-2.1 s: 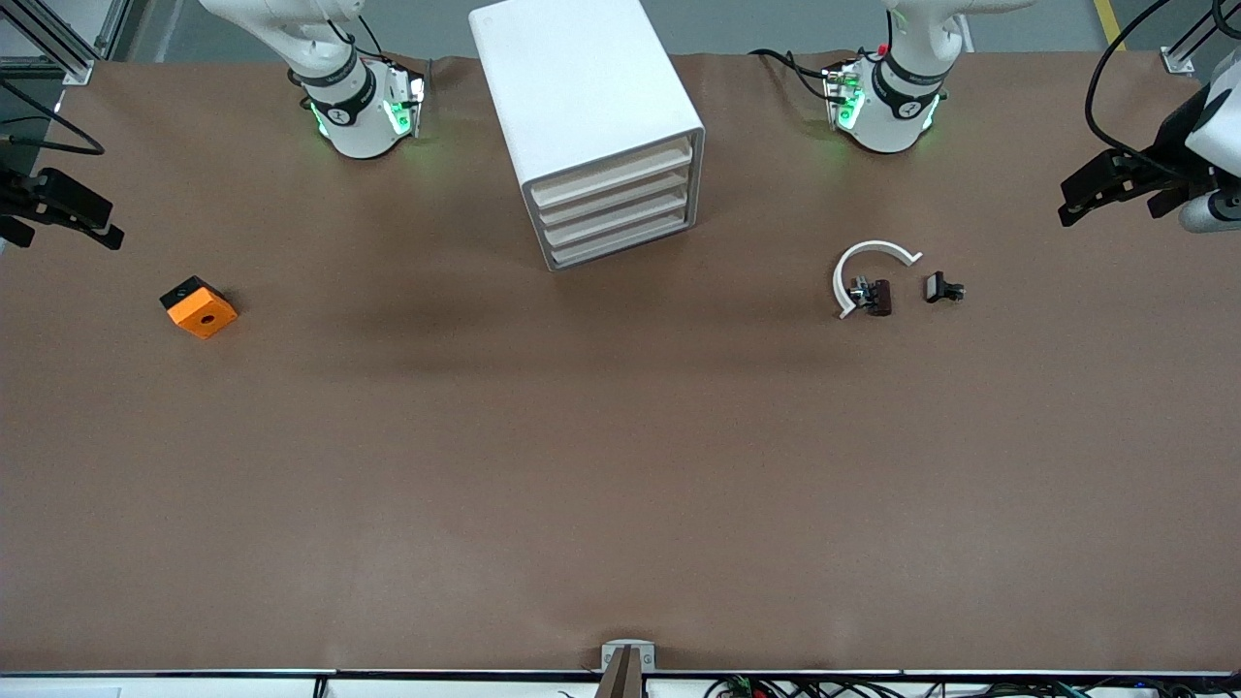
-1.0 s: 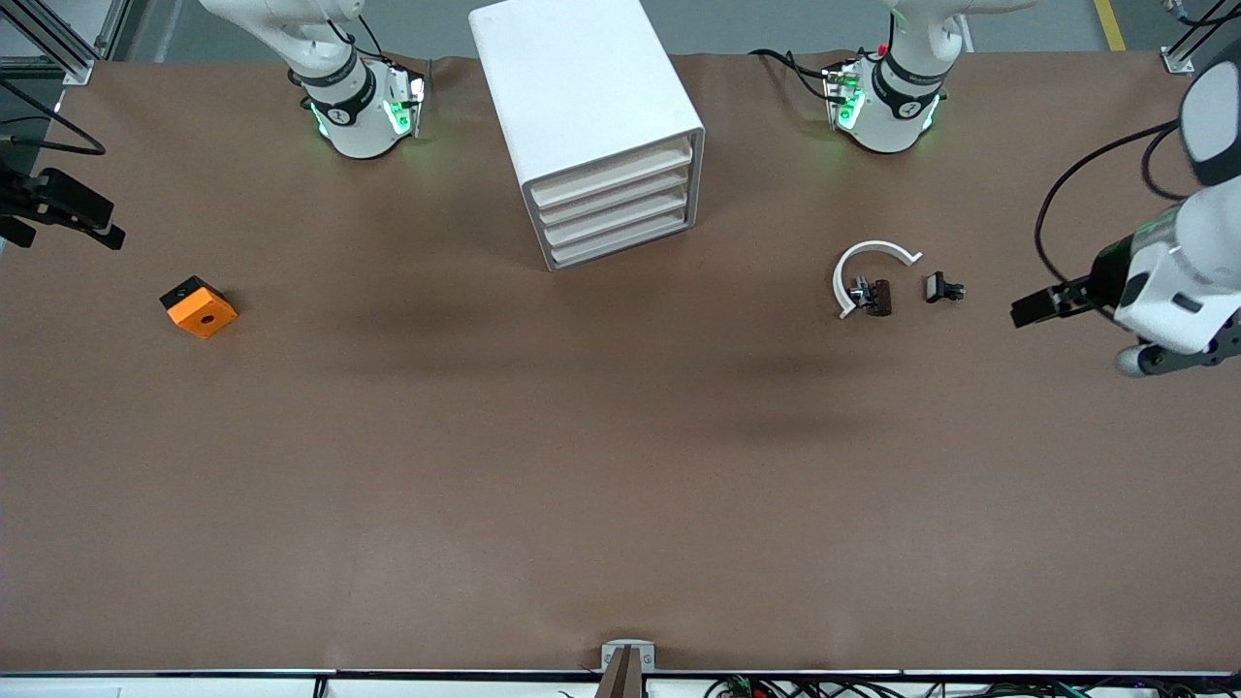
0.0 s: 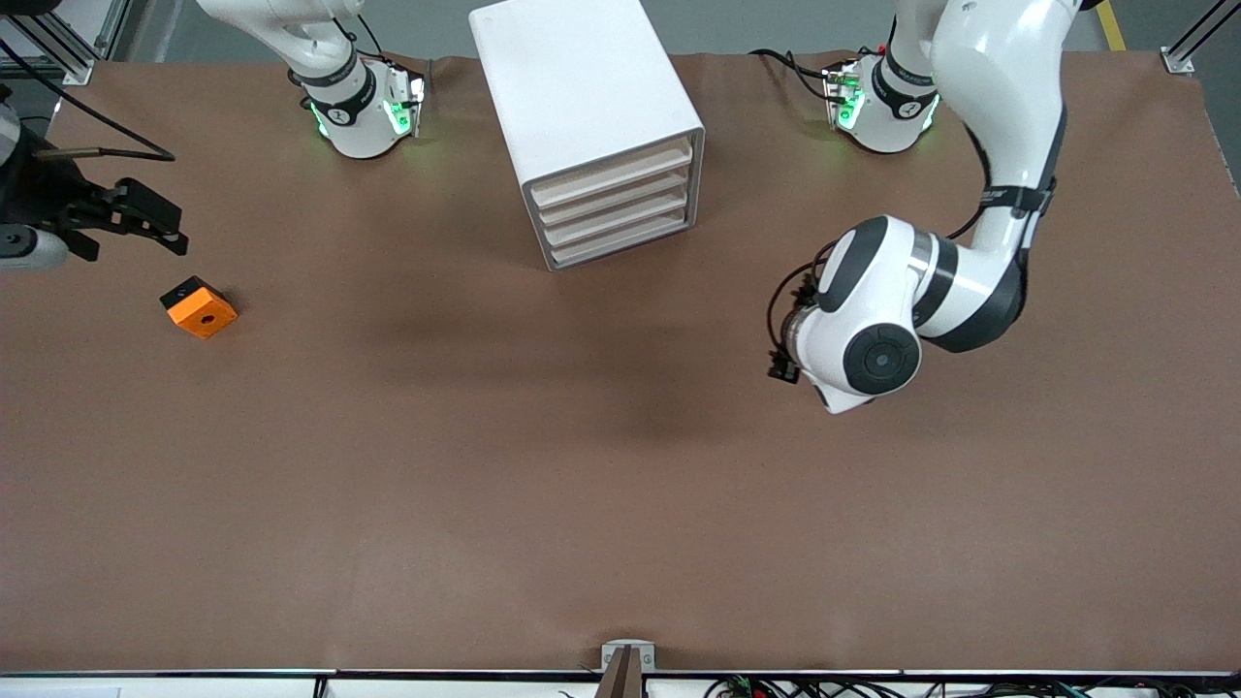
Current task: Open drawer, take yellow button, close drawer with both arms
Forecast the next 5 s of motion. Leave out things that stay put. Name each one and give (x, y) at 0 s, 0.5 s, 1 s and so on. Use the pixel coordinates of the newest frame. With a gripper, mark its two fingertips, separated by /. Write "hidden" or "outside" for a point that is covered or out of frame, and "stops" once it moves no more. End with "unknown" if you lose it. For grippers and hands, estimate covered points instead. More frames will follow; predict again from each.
white top drawer: (587, 99) (587, 99) (587, 99) (587, 99) (587, 99) (587, 99) (600, 133) (613, 161) (616, 173) stops
yellow button with black body: hidden hidden hidden hidden hidden hidden (613, 167) (625, 193) (626, 204) stops
robot's left gripper: (774, 347)/(793, 293) (693, 297)/(702, 244) (638, 258)/(632, 221) (621, 213)/(615, 184) (611, 181)/(607, 160) (610, 171)/(609, 167) (629, 200)/(628, 196) (642, 227)/(641, 223) (646, 248)/(643, 236) (678, 307)/(666, 268) (749, 354)/(742, 307)
robot's right gripper: (100, 253)/(182, 248) (154, 269)/(233, 259) (168, 278)/(246, 266) (170, 282)/(248, 271) (168, 282)/(245, 272) (172, 280)/(249, 272) (230, 263)/(308, 264) (370, 196)/(440, 220) (443, 168)/(501, 204) (525, 168)/(574, 210) (576, 186)/(625, 222)

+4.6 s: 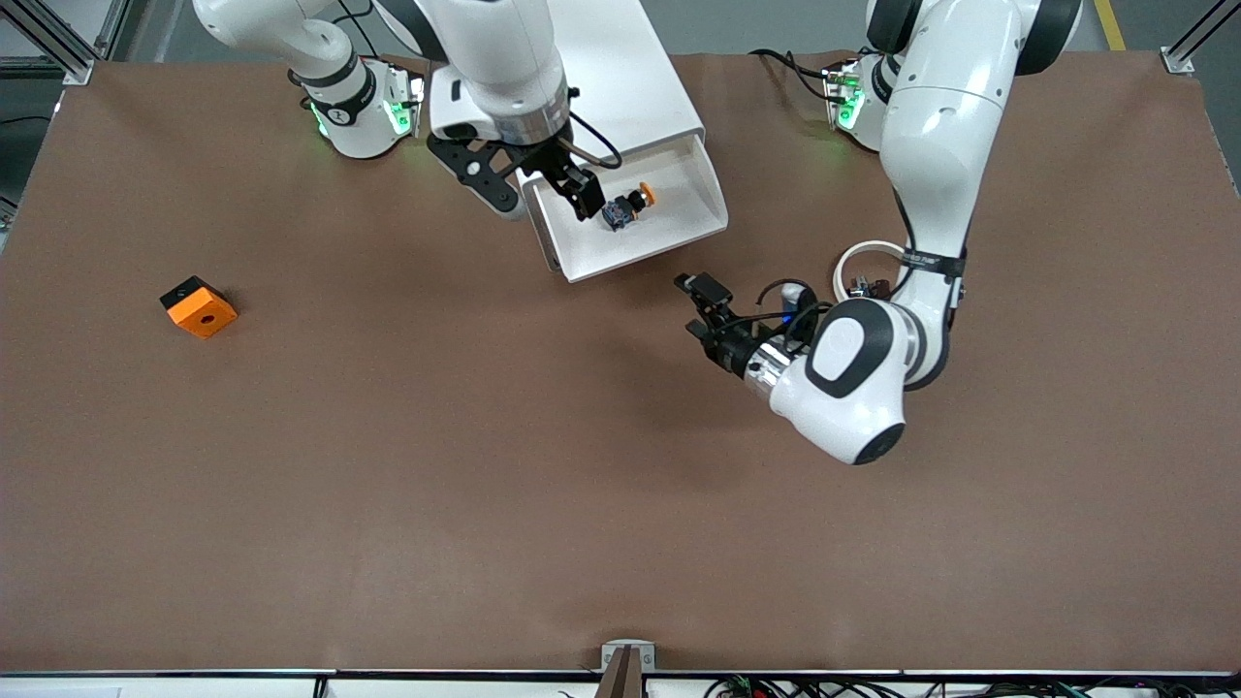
white top drawer: (617, 174) (617, 174) (617, 174) (617, 174) (617, 174) (617, 174) (617, 174) (609, 161) (599, 137) (591, 112) (587, 100)
yellow button with black body: (626, 205) (626, 205) (626, 205) (626, 205) (626, 205) (622, 208) (554, 204) (403, 229) (268, 285) (220, 338) (222, 356)
robot's left gripper: (691, 321)/(680, 280) (765, 357)/(760, 308) (803, 391)/(811, 337) (785, 401)/(812, 350) (791, 397)/(836, 355) (769, 344)/(820, 316) (742, 290)/(795, 267) (681, 249)/(733, 231) (649, 215)/(701, 202) (630, 189)/(681, 176) (625, 186)/(675, 171)
robot's right gripper: (535, 173)/(584, 214) (584, 188)/(632, 223) (600, 185)/(647, 219) (600, 195)/(643, 231) (609, 205)/(632, 225) (609, 210)/(629, 227) (557, 208)/(580, 226) (386, 232)/(417, 239) (243, 309)/(273, 309) (198, 358)/(224, 357) (206, 371)/(230, 372)

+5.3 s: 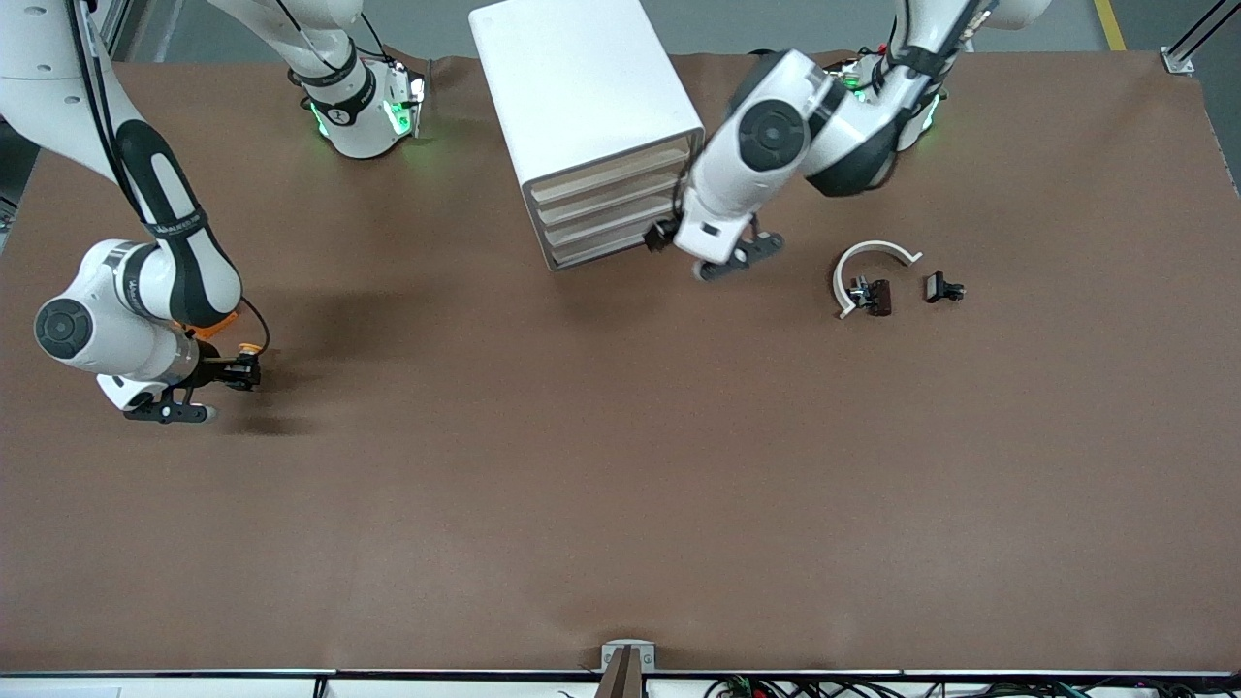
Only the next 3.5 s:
robot's left gripper: (655, 239)/(704, 218) (795, 341)/(844, 312) (967, 371)/(1025, 344) (1063, 322)/(1142, 305) (1052, 245)/(1135, 235) (1041, 234)/(1124, 225) stops
robot's right gripper: (229, 377)/(251, 378) (231, 379)/(256, 380) (204, 366)/(253, 369) (153, 329)/(214, 329) (94, 272)/(165, 271) (33, 220)/(115, 219) (17, 212)/(101, 212) (32, 214)/(116, 212)

